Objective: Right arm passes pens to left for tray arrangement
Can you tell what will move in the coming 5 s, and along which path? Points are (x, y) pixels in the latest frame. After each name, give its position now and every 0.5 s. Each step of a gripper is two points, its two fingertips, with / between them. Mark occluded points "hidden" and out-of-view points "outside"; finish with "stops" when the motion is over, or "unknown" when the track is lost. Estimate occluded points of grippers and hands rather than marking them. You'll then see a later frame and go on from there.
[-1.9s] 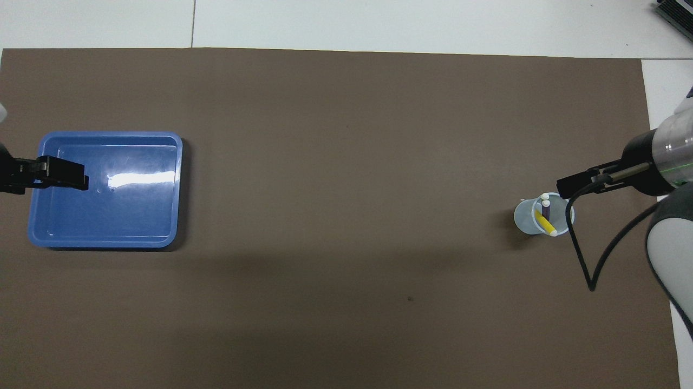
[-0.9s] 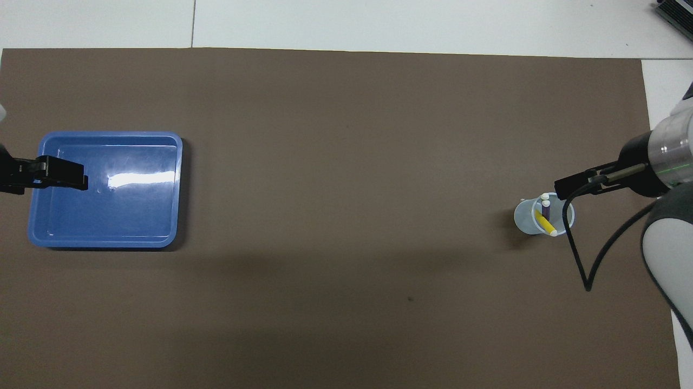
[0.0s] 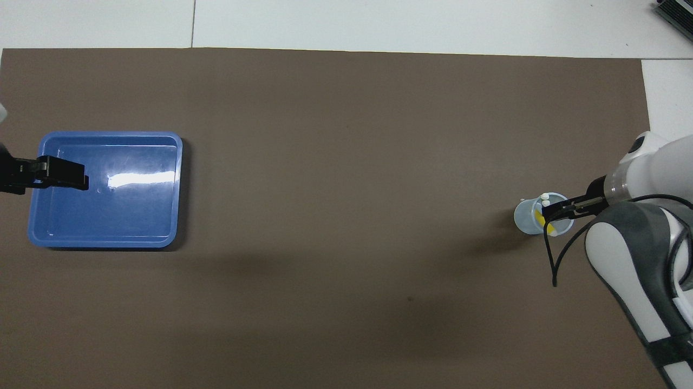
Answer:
purple pen: (545, 210) (545, 210) (545, 210) (545, 209) (552, 209) (574, 201) (542, 188) (473, 176) (401, 172) (347, 171) (334, 169)
robot's left gripper: (81, 182)/(20, 187) (81, 183)/(21, 187) (99, 198)/(40, 201) (151, 207)/(102, 221) (180, 183)/(150, 219) (200, 180)/(186, 224) (209, 172)/(204, 220) (207, 164)/(208, 215) (253, 157)/(264, 208) (288, 159)/(304, 205) (309, 158)/(325, 201)
robot's right gripper: (589, 207)/(547, 216) (573, 201)/(535, 205) (564, 203)/(534, 205) (554, 204)/(538, 205) (557, 204)/(549, 205) (589, 193)/(579, 194) (571, 177)/(561, 179) (499, 166)/(490, 164) (412, 167)/(405, 160) (364, 172)/(358, 165) (357, 168)/(352, 160)

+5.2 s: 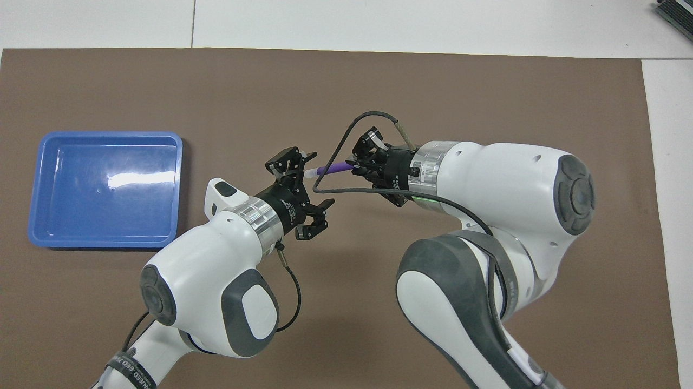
purple pen: (332, 169) (332, 169) (332, 168) (332, 168) (322, 175) (299, 190) (245, 207) (168, 213) (134, 211) (126, 208) (136, 204)
robot's left gripper: (312, 153)/(329, 196) (321, 145)/(335, 179) (329, 157)/(332, 165) (329, 157)/(332, 165) (330, 163)/(333, 171) (301, 177)/(299, 185) (249, 197)/(243, 202) (173, 204)/(166, 207) (130, 204)/(122, 205) (136, 202)/(128, 202) (145, 197)/(138, 197)
robot's right gripper: (356, 168)/(351, 160) (356, 168)/(351, 159) (356, 167)/(351, 159) (358, 169)/(351, 156) (380, 184)/(354, 145) (457, 195)/(415, 182) (531, 178)/(494, 192) (532, 184)/(508, 200) (548, 186)/(528, 203) (548, 191)/(532, 205) (546, 196)/(541, 201)

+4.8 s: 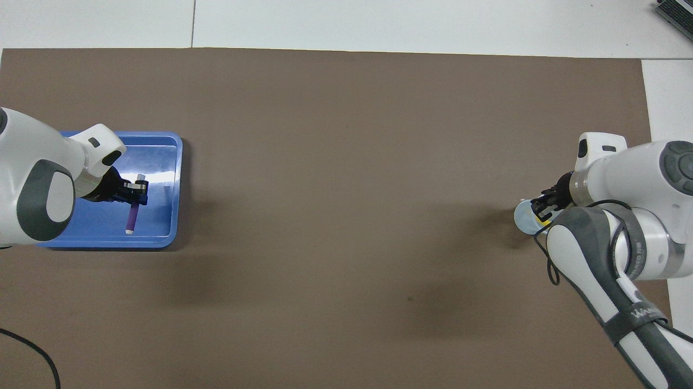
green pen: hidden (553, 203) (554, 185) (489, 186) (415, 182) (356, 177) (330, 174) (327, 174) (322, 174) (322, 170) (324, 167)
robot's left gripper: (143, 199)/(135, 199) (146, 198)/(139, 198) (146, 197)/(136, 197) (161, 194)/(128, 197) (163, 170)/(131, 183) (187, 145)/(161, 174) (229, 141)/(209, 182) (268, 135)/(268, 181) (293, 136)/(304, 182) (302, 145)/(310, 175) (311, 160)/(313, 168)
robot's right gripper: (545, 195)/(535, 203) (561, 188)/(555, 193) (563, 165)/(556, 169) (508, 169)/(501, 168) (437, 168)/(430, 163) (375, 171)/(371, 164) (354, 172)/(350, 164) (351, 172)/(347, 165) (343, 173)/(340, 165) (344, 170)/(341, 163) (346, 166)/(342, 158)

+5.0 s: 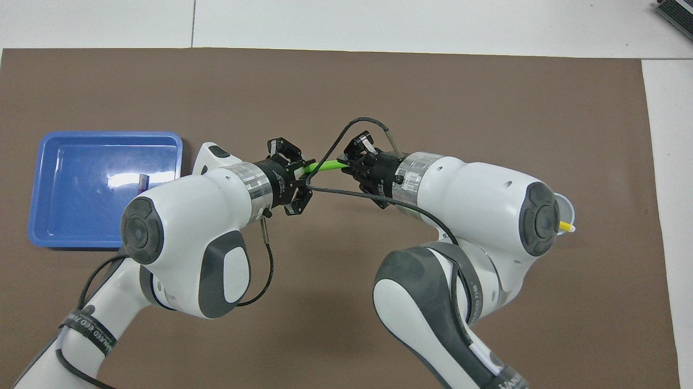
green pen: (324, 166) (316, 162) (302, 171) (231, 198) (164, 221) (117, 228) (100, 223) (99, 217) (105, 211) (111, 207) (112, 205)
robot's left gripper: (310, 160)/(313, 168) (305, 156)/(307, 164) (290, 163)/(291, 172) (235, 182)/(231, 189) (169, 205)/(163, 209) (127, 213)/(119, 215) (110, 210)/(103, 211) (108, 204)/(101, 205) (113, 198)/(107, 199) (116, 195)/(104, 196) (120, 194)/(94, 195)
robot's right gripper: (346, 166)/(342, 158) (351, 175)/(340, 152) (433, 192)/(396, 173) (493, 195)/(450, 204) (550, 193)/(519, 220) (568, 199)/(544, 231) (586, 212)/(563, 242) (583, 221)/(563, 243) (587, 219)/(566, 239) (580, 222)/(560, 238) (575, 227)/(561, 237)

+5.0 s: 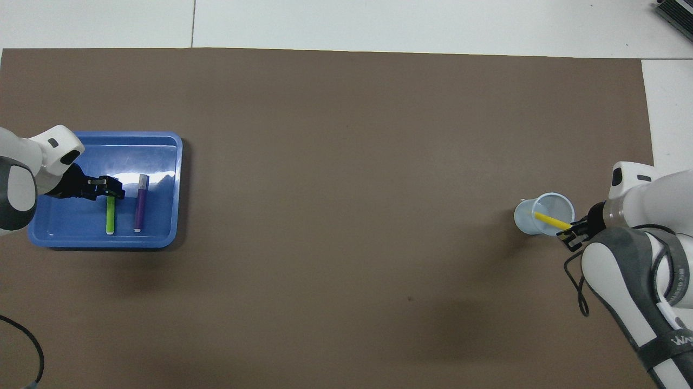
yellow pen: (554, 221) (553, 219) (550, 206) (490, 189) (395, 176) (318, 179) stops
robot's left gripper: (120, 193)/(93, 195) (123, 187)/(94, 191) (154, 170)/(126, 184) (204, 154)/(185, 183) (248, 135)/(240, 171) (274, 132)/(277, 170) (286, 142)/(287, 179) (292, 140)/(294, 176) (318, 146)/(321, 178) (317, 149)/(318, 178) (319, 163)/(319, 173)
robot's right gripper: (574, 227)/(561, 237) (571, 227)/(565, 232) (581, 210)/(574, 214) (517, 198)/(510, 198) (397, 189)/(391, 186) (331, 196)/(324, 191) (328, 194)/(322, 190) stops

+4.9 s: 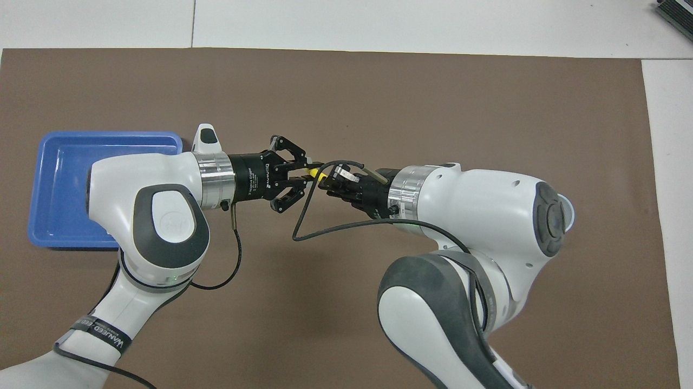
yellow pen: (319, 176) (316, 176) (306, 190) (252, 219) (165, 221) (84, 214) (59, 206) (69, 203) (75, 202) stops
robot's left gripper: (320, 162)/(320, 172) (320, 165)/(319, 175) (311, 180)/(308, 189) (261, 209)/(255, 215) (176, 213)/(168, 215) (86, 206)/(77, 206) (67, 199)/(57, 199) (78, 196)/(70, 196) (83, 195)/(75, 195) (94, 197)/(63, 195) (89, 192)/(48, 190)
robot's right gripper: (330, 189)/(323, 184) (331, 190)/(321, 182) (377, 199)/(340, 176) (479, 216)/(432, 207) (552, 201)/(498, 204) (582, 184)/(530, 191) (572, 186)/(521, 194) (575, 193)/(524, 201) (582, 198)/(529, 206) (610, 195)/(553, 202) (610, 196)/(554, 203)

